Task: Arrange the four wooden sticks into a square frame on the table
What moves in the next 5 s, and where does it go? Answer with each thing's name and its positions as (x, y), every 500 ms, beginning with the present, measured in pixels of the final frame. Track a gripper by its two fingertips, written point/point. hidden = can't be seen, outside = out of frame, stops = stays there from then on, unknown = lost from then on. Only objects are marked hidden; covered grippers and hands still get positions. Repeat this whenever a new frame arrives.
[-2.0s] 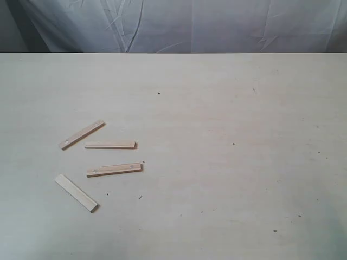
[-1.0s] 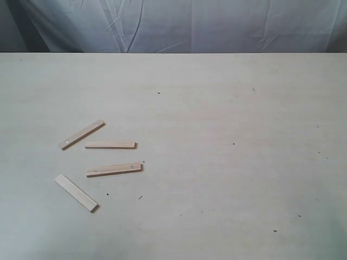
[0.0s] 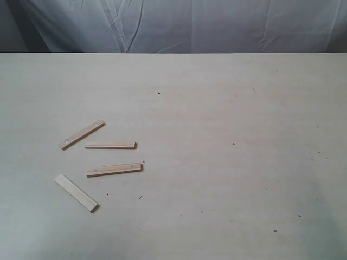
wooden stick with round inserts: (82, 135) (82, 135) (82, 135) (82, 135) (82, 135) (82, 135) (82, 135) (82, 135) (82, 135) (93, 128) (156, 115)
plain wooden stick: (111, 145) (111, 145) (111, 145) (111, 145) (111, 145) (111, 145) (113, 142) (108, 119) (111, 132) (119, 129) (178, 122)
robot's right gripper: outside outside outside (259, 87)/(260, 87) (141, 129)/(141, 129) (114, 150)/(122, 134) (119, 149)/(123, 142) (110, 126)/(117, 120) (113, 138)/(120, 132) (113, 133)/(121, 127) (194, 123)/(204, 122)

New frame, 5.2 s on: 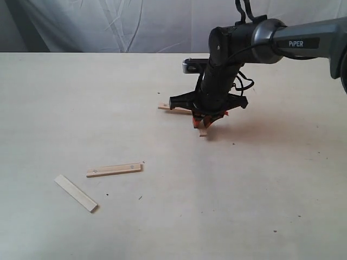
robot's left gripper: outside outside outside outside outside outside outside (105, 69)/(106, 69) (159, 86)/(159, 86) (168, 97)/(168, 97) (167, 105)/(168, 105)
robot's right gripper: (195, 125)/(204, 124) (194, 125)/(209, 125) (202, 104)/(204, 104) (173, 132)/(185, 129) (125, 161)/(144, 147) (165, 115)/(180, 112) (201, 99)/(205, 99) (185, 114)/(204, 113) (191, 125)/(211, 124) (196, 128)/(205, 127) (194, 128)/(203, 128)

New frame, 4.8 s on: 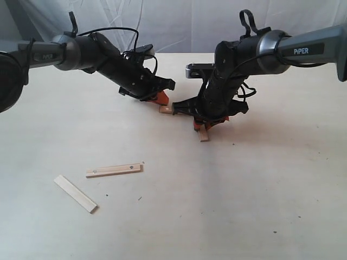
wooden stick with round inserts: (114, 170) (114, 170) (114, 170) (114, 170) (114, 170) (116, 166) (104, 159) (75, 187) (85, 180) (127, 138) (142, 98)
plain wooden stick: (76, 193) (76, 193) (76, 193) (76, 193) (76, 193) (76, 193) (76, 193) (76, 193) (85, 184) (126, 140) (140, 100)
robot's left gripper: (167, 103)/(167, 103) (168, 107)/(168, 107) (168, 108)/(169, 108) (124, 74)/(124, 74) (71, 61)/(71, 61) (74, 73)/(74, 73) (75, 73)/(75, 73) (73, 69)/(73, 69) (73, 70)/(73, 70) (90, 71)/(90, 71) (106, 68)/(106, 68)
robot's right gripper: (195, 128)/(204, 128) (194, 129)/(203, 129) (193, 128)/(203, 128) (185, 103)/(201, 102) (115, 153)/(129, 143) (111, 180)/(120, 159) (107, 156)/(115, 149) (67, 195)/(77, 187) (71, 189)/(80, 182) (125, 148)/(134, 143) (130, 121)/(140, 120)

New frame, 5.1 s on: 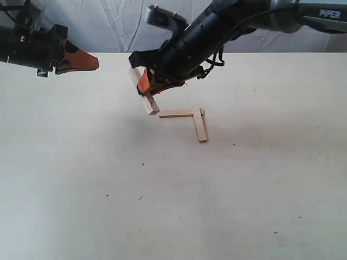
wooden stick with round inserts: (145, 90) (124, 67) (127, 60) (127, 57) (123, 55) (121, 53) (130, 62) (145, 84) (153, 101) (162, 117) (167, 128)
plain wooden stick: (143, 92) (121, 68) (123, 61) (123, 58) (119, 56) (117, 53) (103, 54) (84, 59) (88, 64) (92, 69) (95, 73)
robot's left gripper: (100, 66)/(100, 66) (103, 72)/(109, 58) (107, 62)/(113, 48) (121, 58)/(127, 43) (120, 45)/(125, 29) (121, 40)/(123, 34) (102, 37)/(104, 30) (84, 51)/(87, 45) (94, 58)/(98, 52) (98, 61)/(102, 55) (98, 61)/(102, 55)
robot's right gripper: (136, 94)/(145, 95) (119, 66)/(126, 70) (128, 53)/(133, 59) (125, 51)/(129, 58) (118, 53)/(122, 60) (117, 48)/(121, 56) (123, 46)/(126, 53) (143, 98)/(153, 100) (158, 117)/(168, 118) (161, 124)/(170, 125) (161, 127)/(171, 128)

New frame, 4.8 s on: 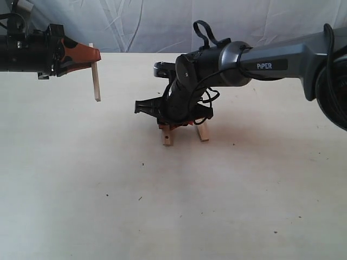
plain wooden stick: (95, 73) (95, 73) (95, 73) (101, 75) (110, 78) (117, 74) (123, 69) (123, 70) (131, 79) (182, 108) (190, 130)
robot's left gripper: (98, 61)/(102, 55) (98, 61)/(102, 55) (98, 61)/(102, 55) (98, 62)/(102, 56) (114, 67)/(118, 61) (127, 57)/(129, 50) (127, 57)/(129, 49) (127, 56)/(129, 49) (108, 51)/(112, 28) (120, 59)/(121, 58) (163, 93)/(163, 93)
robot's right gripper: (161, 126)/(170, 126) (162, 130)/(172, 130) (162, 131)/(172, 130) (156, 121)/(177, 119) (179, 100)/(179, 100) (136, 59)/(146, 74) (111, 65)/(125, 76) (115, 67)/(122, 72) (120, 77)/(127, 81) (188, 114)/(191, 107) (191, 138)/(190, 129)

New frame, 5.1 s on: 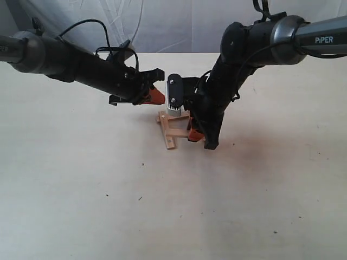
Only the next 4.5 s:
plain wooden stick: (189, 134) (187, 135) (184, 136) stops
robot's left gripper: (165, 102)/(165, 102) (165, 115)/(165, 115) (166, 116)/(166, 115) (138, 74)/(138, 74) (62, 71)/(62, 71) outside outside stops
robot's right gripper: (191, 140)/(190, 131) (187, 140)/(186, 132) (186, 142)/(184, 133) (176, 111)/(181, 97) (269, 97)/(270, 97) outside outside outside outside outside

